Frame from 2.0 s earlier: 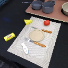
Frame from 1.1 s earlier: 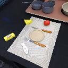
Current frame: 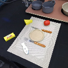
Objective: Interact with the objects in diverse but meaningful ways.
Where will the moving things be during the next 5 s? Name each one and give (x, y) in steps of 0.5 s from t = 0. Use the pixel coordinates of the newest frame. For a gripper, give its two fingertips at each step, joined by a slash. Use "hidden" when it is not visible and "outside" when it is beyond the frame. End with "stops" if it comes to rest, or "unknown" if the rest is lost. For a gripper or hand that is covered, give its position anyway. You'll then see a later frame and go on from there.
yellow cheese wedge: (28, 22) (28, 22) (28, 22) (28, 22) (28, 22) (28, 22) (28, 22) (28, 22) (28, 20) (30, 18) (32, 16)
gripper: (28, 4)/outside (29, 10)/(33, 5) (30, 16)/(32, 11) (30, 20)/(31, 14) (30, 21)/(30, 16) (30, 22)/(30, 17) (30, 23)/(29, 18) (30, 23)/(29, 20) (30, 22)/(30, 20) (32, 16)/(31, 14) (35, 11)/(34, 9)

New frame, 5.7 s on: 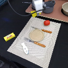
yellow cheese wedge: (35, 14) (37, 19) (38, 25) (36, 30) (37, 31) (37, 33) (38, 33) stops
gripper: (38, 14)/(38, 12) (40, 19)/(39, 18) (40, 26)/(40, 24) (38, 30)/(38, 28) (39, 33)/(39, 31) (39, 36)/(40, 33) (41, 37)/(43, 30) (45, 32)/(46, 25) (49, 25)/(49, 18) (50, 22)/(50, 15) (49, 24)/(48, 17)

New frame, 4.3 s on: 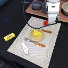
red tomato: (47, 23) (47, 23) (47, 23) (47, 22) (48, 19) (48, 16) (43, 17) (37, 21) (31, 26) (27, 31) (27, 32)
gripper: (50, 23)/(50, 16) (50, 23)/(49, 16) (48, 25)/(47, 19) (48, 26)/(46, 20) (50, 22)/(49, 18) (50, 17)/(48, 14) (44, 19)/(43, 15) (38, 24)/(37, 20) (31, 29)/(32, 24) (27, 33)/(28, 29) (27, 34)/(28, 30)

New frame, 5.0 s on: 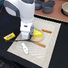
yellow butter box: (9, 37) (9, 37) (9, 37) (9, 37) (9, 37) (9, 37) (9, 37) (9, 37) (10, 37) (11, 37) (14, 34)
gripper: (27, 34)/(28, 30) (29, 31)/(31, 24) (25, 27)/(26, 20) (18, 28)/(19, 21) (12, 32)/(13, 24) (14, 33)/(9, 26) (12, 38)/(7, 32) (12, 39)/(6, 33) (12, 39)/(7, 33) (12, 37)/(9, 34) (16, 32)/(13, 30)

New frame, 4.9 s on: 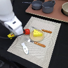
yellow butter box: (13, 35) (19, 30) (24, 25) (30, 20) (33, 20) (36, 21) (37, 22) (36, 23) stops
gripper: (15, 34)/(12, 32) (24, 24)/(21, 22) (31, 19)/(28, 18) (32, 19)/(30, 17) (37, 18)/(36, 15) (40, 18)/(39, 16) (38, 22)/(37, 19) (37, 24)/(36, 20) (39, 23)/(38, 17) (43, 14)/(43, 8) (46, 3)/outside

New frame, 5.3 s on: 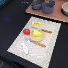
gripper: outside (51, 1)/outside (52, 4)/outside (51, 6)/outside (49, 9)/(49, 3) (49, 10)/(49, 4) (48, 11)/(48, 6) (47, 13)/(47, 8) (47, 14)/(47, 8) (47, 12)/(47, 10) (47, 11)/(47, 11)

